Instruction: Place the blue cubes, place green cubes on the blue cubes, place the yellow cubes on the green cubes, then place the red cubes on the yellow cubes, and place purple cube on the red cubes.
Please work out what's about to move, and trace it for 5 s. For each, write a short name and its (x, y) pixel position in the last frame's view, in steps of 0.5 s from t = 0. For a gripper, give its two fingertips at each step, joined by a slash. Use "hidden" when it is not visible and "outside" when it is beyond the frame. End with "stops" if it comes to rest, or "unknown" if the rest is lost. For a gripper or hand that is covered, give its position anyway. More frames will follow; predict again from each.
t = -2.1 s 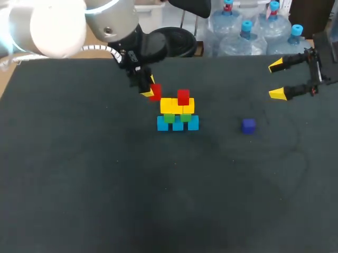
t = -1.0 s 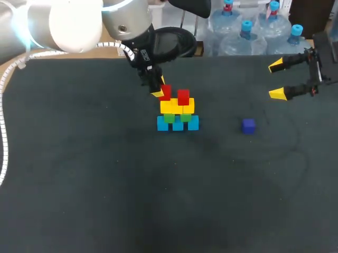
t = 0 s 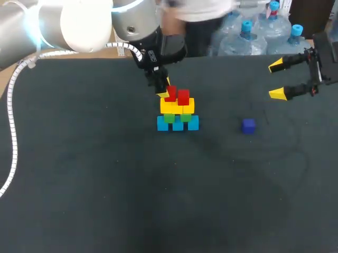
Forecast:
robot's left gripper: (167, 87)/(166, 95) (167, 88)/(167, 95) (167, 89)/(167, 97) (168, 90)/(167, 98) (168, 90)/(167, 98) (168, 91)/(167, 98) (168, 91)/(167, 98) (169, 91)/(168, 98) (168, 90)/(167, 99) (169, 88)/(167, 101) (165, 67)/(162, 91)

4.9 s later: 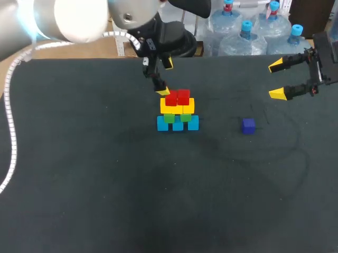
robot's left gripper: (169, 68)/(166, 92) (141, 74)/(140, 88) (134, 72)/(133, 99) (133, 84)/(133, 101) (140, 97)/(140, 97) (148, 99)/(148, 99) (158, 100)/(158, 100) (162, 99)/(162, 99) stops

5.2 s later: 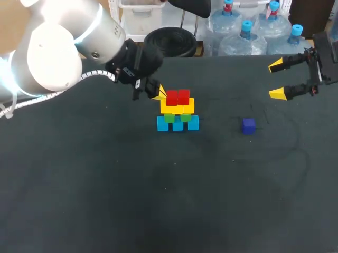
robot's left gripper: (163, 97)/(163, 97) (163, 97)/(163, 97) (163, 97)/(163, 97) (163, 95)/(163, 95) (159, 82)/(158, 87) (138, 58)/(137, 85) (104, 61)/(106, 91) (79, 70)/(82, 102) stops
robot's right gripper: (270, 94)/(271, 70) (270, 94)/(271, 70) (270, 94)/(271, 70) (270, 94)/(271, 70) (270, 94)/(271, 70) (270, 94)/(271, 70) (270, 94)/(271, 70) (270, 94)/(271, 70) (273, 108)/(270, 82) (265, 127)/(261, 102) (255, 131)/(252, 112)

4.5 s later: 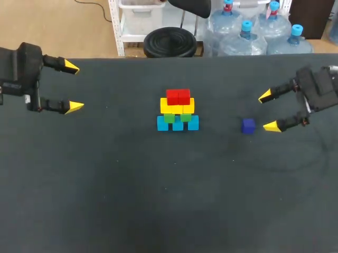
purple cube: (248, 126) (248, 126) (248, 126) (248, 124) (243, 101) (224, 79) (207, 76) (195, 80) (183, 84) (179, 85) (178, 87)
robot's right gripper: (265, 127)/(261, 102) (255, 131)/(252, 112) (251, 129)/(249, 118) (250, 128)/(248, 120) (247, 100)/(246, 93) (226, 77)/(226, 69) (200, 74)/(199, 66) (186, 81)/(185, 73) (181, 85)/(180, 78) (180, 87)/(179, 80) (179, 88)/(179, 81)

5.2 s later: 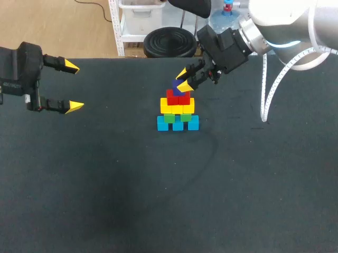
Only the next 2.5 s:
robot's right gripper: (179, 89)/(179, 82) (179, 89)/(179, 82) (179, 89)/(179, 82) (179, 89)/(178, 82) (179, 90)/(178, 81) (185, 81)/(184, 62)

